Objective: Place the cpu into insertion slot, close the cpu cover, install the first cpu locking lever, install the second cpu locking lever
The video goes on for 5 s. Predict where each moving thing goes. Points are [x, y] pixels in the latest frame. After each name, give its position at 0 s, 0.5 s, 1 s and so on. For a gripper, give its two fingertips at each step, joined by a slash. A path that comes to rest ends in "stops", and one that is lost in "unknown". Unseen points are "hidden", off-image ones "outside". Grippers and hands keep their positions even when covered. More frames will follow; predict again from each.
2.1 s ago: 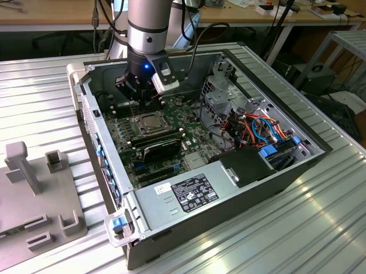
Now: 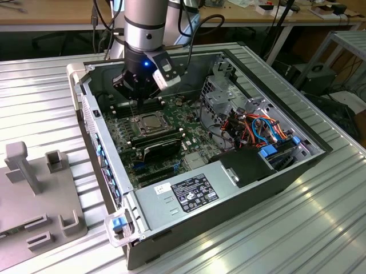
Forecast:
gripper: [140, 108]/[140, 109] [139, 109]/[139, 109] [137, 109]/[137, 109] [136, 109]/[135, 109] [133, 110]/[133, 110] [132, 110]/[131, 110] [130, 110]/[130, 110] [129, 108]/[128, 108] [129, 107]/[129, 107] [134, 106]/[134, 106] [139, 105]/[138, 105]

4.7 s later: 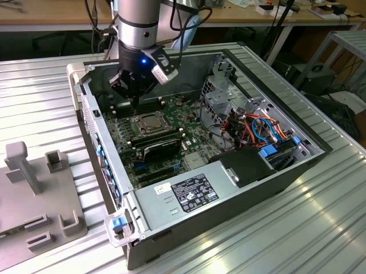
gripper: [136, 105]/[135, 105] [140, 104]/[140, 104] [141, 104]/[140, 104] [141, 104]/[140, 104] [141, 104]/[140, 105] [142, 105]/[142, 105] [144, 105]/[144, 105] stops

